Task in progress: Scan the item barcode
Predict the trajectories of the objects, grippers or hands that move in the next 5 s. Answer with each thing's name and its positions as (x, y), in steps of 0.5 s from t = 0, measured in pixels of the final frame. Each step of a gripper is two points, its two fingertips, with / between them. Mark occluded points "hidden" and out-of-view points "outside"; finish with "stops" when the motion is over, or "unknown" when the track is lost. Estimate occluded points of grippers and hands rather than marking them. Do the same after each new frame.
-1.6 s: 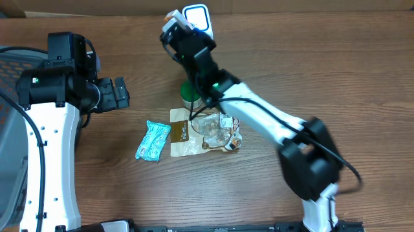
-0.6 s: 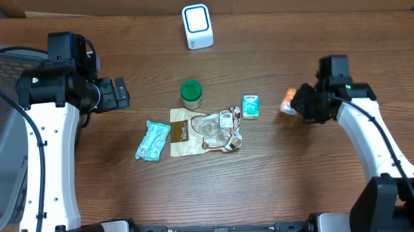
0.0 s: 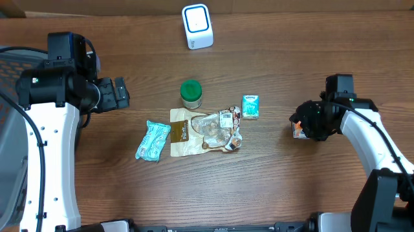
orange tissue pack: (301, 128) (301, 128) (301, 128) (301, 128) (311, 122) (321, 116) (331, 111) stops
small teal tissue pack: (250, 107) (250, 107) (250, 107) (250, 107) (250, 107) (250, 107) (250, 107) (255, 108) (259, 109) (272, 108) (280, 108)
robot's right gripper: (291, 119)/(303, 129) (282, 114)/(285, 116) (304, 127)/(307, 129) (301, 125)/(303, 126) (320, 114)/(335, 125) (339, 97)/(359, 119) (273, 86)/(287, 93) (237, 105)/(243, 106) (247, 115)/(252, 117) (272, 114)/(279, 117) (282, 100)/(289, 103)

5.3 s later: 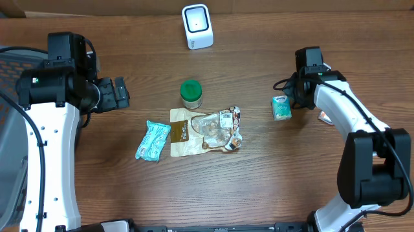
small teal tissue pack: (281, 108) (281, 108) (281, 110) (279, 110) (275, 109) (270, 108) (267, 108) (266, 108) (266, 108) (267, 108) (246, 97)
robot's right gripper: (294, 92)/(300, 96) (290, 95)/(295, 97) (285, 98)/(288, 100) (255, 111)/(258, 111) (280, 126)/(280, 126) (285, 99)/(286, 99) (275, 95)/(289, 100) (272, 107)/(282, 108) (272, 109)/(281, 109) (274, 110)/(274, 110) (254, 101)/(254, 101)

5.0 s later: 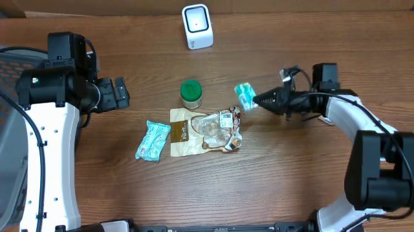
small teal tissue pack: (246, 97) (248, 79) (247, 77) (237, 110) (229, 35) (216, 9) (200, 14) (196, 15) hidden (253, 74) (291, 110)
robot's right gripper: (254, 101)/(254, 101) (255, 87)/(255, 88) (254, 85)/(254, 85) (247, 114)/(247, 114) (256, 35)/(257, 35) outside (208, 24)/(208, 24) (204, 23)/(204, 23) (189, 39)/(190, 39) (267, 79)/(267, 79) (311, 114)/(312, 114)

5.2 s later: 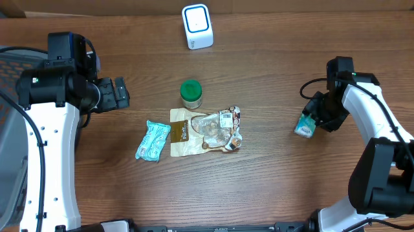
beige and brown snack pouch: (206, 131) (206, 131) (206, 131) (206, 131) (206, 131) (206, 131) (206, 131) (206, 131) (206, 131) (205, 128) (205, 118)
robot's right gripper: (306, 117)/(320, 126) (253, 115)/(265, 121) (225, 127)/(242, 129) (210, 143)/(230, 161) (205, 142)/(222, 162) (205, 141)/(222, 162) (205, 141)/(222, 162) (205, 141)/(223, 162) (208, 136)/(225, 156) (210, 125)/(226, 140) (221, 103)/(237, 114)

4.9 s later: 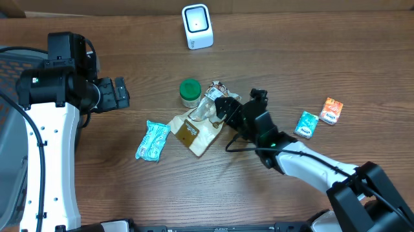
beige and brown snack pouch: (205, 118) (207, 119) (204, 116) (199, 110) (193, 104) (187, 106) (201, 107) (217, 108) (216, 104) (217, 102) hidden
jar with green lid: (190, 93) (190, 93) (187, 91) (182, 87) (177, 83) (173, 81) stops
robot's right gripper: (218, 101)/(235, 112) (221, 123)/(235, 134) (205, 119)/(217, 127) (205, 107)/(212, 112) (196, 99)/(205, 104) (192, 106)/(194, 108) (198, 114)/(198, 114) (222, 112)/(222, 112) (224, 118)/(224, 118) (223, 105)/(223, 105) (225, 7)/(225, 7)

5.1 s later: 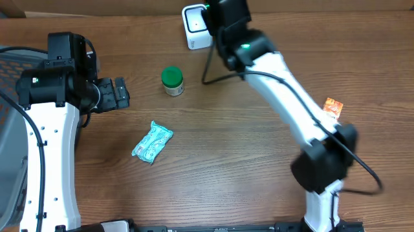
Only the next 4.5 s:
beige and brown snack pouch: hidden (217, 12) (218, 15) (216, 19) (225, 39) (262, 77) (290, 108) (293, 119) stops
robot's right gripper: outside (219, 14)/(219, 14) (224, 21)/(224, 21) (216, 25)/(216, 25) (222, 29)/(222, 29) (268, 81)/(268, 81) (303, 107)/(308, 110) (293, 118)/(316, 130) (228, 102)/(248, 101) (165, 126)/(182, 118)

